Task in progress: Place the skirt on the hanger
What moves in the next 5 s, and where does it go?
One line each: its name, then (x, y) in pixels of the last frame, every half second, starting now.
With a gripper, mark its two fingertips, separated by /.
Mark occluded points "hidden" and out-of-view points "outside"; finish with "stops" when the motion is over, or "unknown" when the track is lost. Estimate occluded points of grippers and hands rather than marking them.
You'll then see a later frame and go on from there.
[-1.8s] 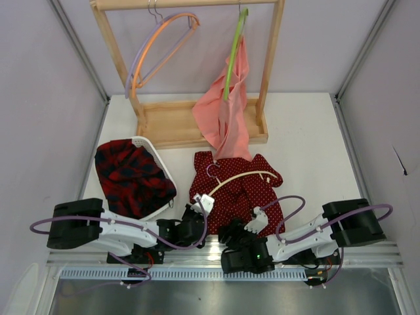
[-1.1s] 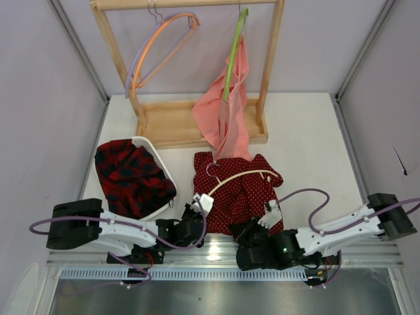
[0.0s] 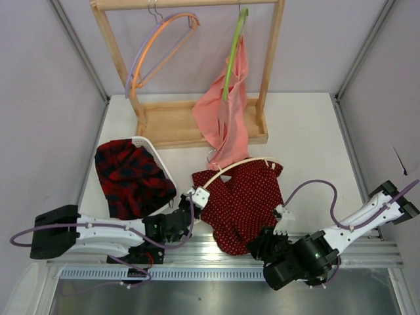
red polka-dot skirt: (242, 203) (251, 200) (242, 173) (227, 167) (225, 152) (230, 137) (231, 134) (227, 135) (227, 128) (218, 145) (211, 153)
cream hanger: (235, 169) (246, 166) (235, 128) (225, 119) (224, 101) (222, 85) (223, 83) (221, 84) (220, 80) (210, 91) (205, 101)
robot's left gripper: (201, 190)/(202, 191) (210, 178)/(211, 179) (193, 145)/(194, 145) (184, 139)/(185, 140) (178, 119)/(179, 120) (178, 113)/(179, 114) (182, 113)/(183, 114) (180, 111)/(181, 112) (180, 108)/(182, 108) (169, 114)/(170, 115) (161, 118)/(162, 119)
robot's right gripper: (247, 244)/(255, 245) (235, 237)/(256, 241) (266, 169)/(284, 181) (253, 122)/(278, 124) (220, 139)/(238, 129) (188, 164)/(203, 153) (189, 152)/(190, 152) (190, 166)/(190, 166) (185, 175)/(202, 161) (276, 109)/(292, 108) (257, 123)/(270, 119)

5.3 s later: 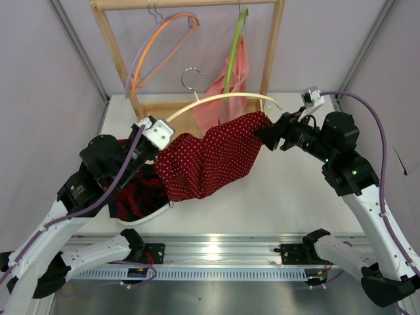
red polka-dot skirt: (210, 156) (211, 156) (211, 157) (213, 159) (214, 160) (211, 157) (208, 158) (207, 162) (207, 166) (207, 166) (211, 162)
cream hanger: (207, 107) (207, 108) (208, 108) (209, 109) (208, 111) (206, 114) (206, 116) (207, 118) (208, 120) (208, 119) (207, 116)
robot's right gripper: (256, 131)/(268, 126) (251, 137)/(264, 131) (250, 145)/(257, 141) (252, 135)/(252, 135) (248, 134)/(248, 134) (249, 128)/(249, 128) (254, 129)/(270, 126) (254, 154)/(269, 147) (248, 150)/(258, 144) (250, 153)/(250, 153) (254, 133)/(254, 133)

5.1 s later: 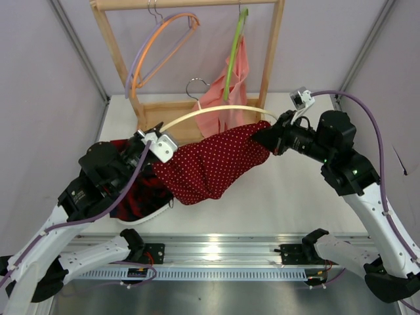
red polka-dot skirt: (211, 161) (210, 157) (217, 149) (215, 143) (215, 144) (213, 146) (210, 150) (207, 153) (206, 156) stops
cream hanger: (207, 116) (206, 109) (210, 99) (209, 96) (208, 94) (207, 94) (205, 97) (205, 100) (202, 103) (200, 105) (198, 106)
robot's left gripper: (164, 124)/(165, 125) (163, 120)/(164, 121) (168, 116)/(169, 116) (168, 117)/(169, 117) (167, 116)/(169, 117) (165, 115)/(166, 116) (162, 117)/(163, 117) (164, 120)/(165, 121) (161, 122)/(162, 122) (162, 123)/(163, 124) (155, 123)/(156, 124)
robot's right gripper: (253, 134)/(253, 134) (251, 146)/(269, 138) (196, 180)/(209, 162) (166, 178)/(181, 166) (169, 168)/(169, 168) (163, 178)/(177, 166) (231, 122)/(247, 118) (241, 123)/(259, 118) (249, 128)/(264, 124) (268, 121)/(268, 121) (255, 119)/(275, 114)

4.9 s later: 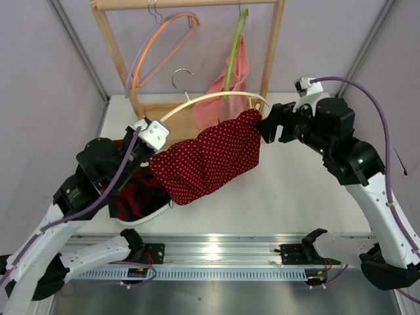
red polka-dot skirt: (206, 157) (201, 158) (193, 156) (175, 170) (158, 148) (181, 118) (181, 89) (183, 81) (190, 83) (198, 85) (203, 84)
cream hanger: (198, 106) (197, 107) (190, 109) (165, 117) (149, 98) (169, 66) (177, 42) (182, 37) (189, 40) (197, 41) (203, 41)
robot's left gripper: (157, 123)/(158, 124) (155, 123)/(156, 124) (151, 122)/(152, 123) (117, 137)/(118, 138) (109, 126)/(110, 127) (138, 90)/(139, 91) (153, 50)/(154, 51) (164, 43)/(164, 44) (171, 47)/(171, 47) (179, 48)/(179, 49) (186, 48)/(187, 49)
robot's right gripper: (257, 124)/(276, 118) (226, 108)/(240, 114) (229, 88)/(240, 101) (269, 83)/(285, 96) (263, 91)/(282, 103) (281, 103)/(301, 116) (288, 113)/(308, 126) (287, 115)/(305, 127) (287, 116)/(306, 128) (285, 120)/(304, 131) (286, 121)/(306, 132)

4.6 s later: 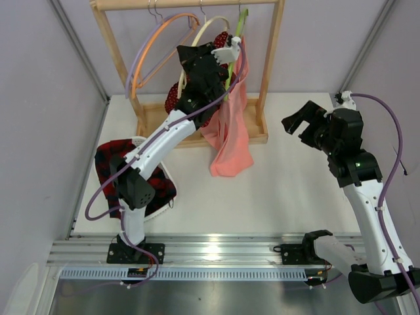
red polka-dot skirt: (200, 85) (203, 84) (207, 80) (207, 80) (207, 79) (207, 79) (208, 78) (208, 79) (209, 81) (213, 80) (216, 80)
cream hanger: (200, 41) (204, 41) (207, 41) (207, 45) (207, 47) (208, 47) (207, 46) (210, 48) (214, 52) (219, 51) (225, 50)
robot's left gripper: (182, 48)/(183, 49) (187, 48)/(188, 49) (191, 38)/(207, 52) (177, 35)/(210, 48) (175, 31)/(204, 38) (195, 46)/(217, 50) (202, 48)/(217, 51) (209, 47)/(216, 49) (215, 48)/(223, 50) (218, 49)/(223, 51) (226, 49)/(230, 50)
robot's right gripper: (284, 120)/(304, 131) (286, 121)/(306, 132) (287, 121)/(307, 132) (290, 123)/(310, 134) (292, 125)/(311, 137) (292, 126)/(311, 138) (293, 126)/(312, 138) (294, 126)/(313, 138) (295, 127)/(315, 140) stops

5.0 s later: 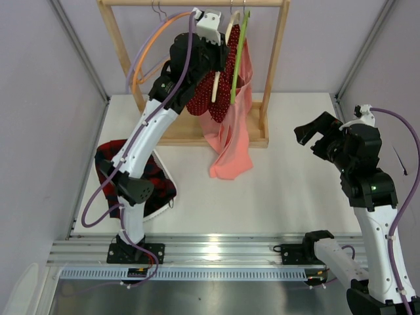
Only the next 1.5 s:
robot's left gripper: (226, 49)/(231, 50) (209, 39)/(236, 46) (117, 96)/(147, 103) (118, 176)/(142, 181)
robot's right gripper: (298, 129)/(318, 141) (301, 123)/(324, 133) (310, 124)/(335, 128) (299, 168)/(319, 170)

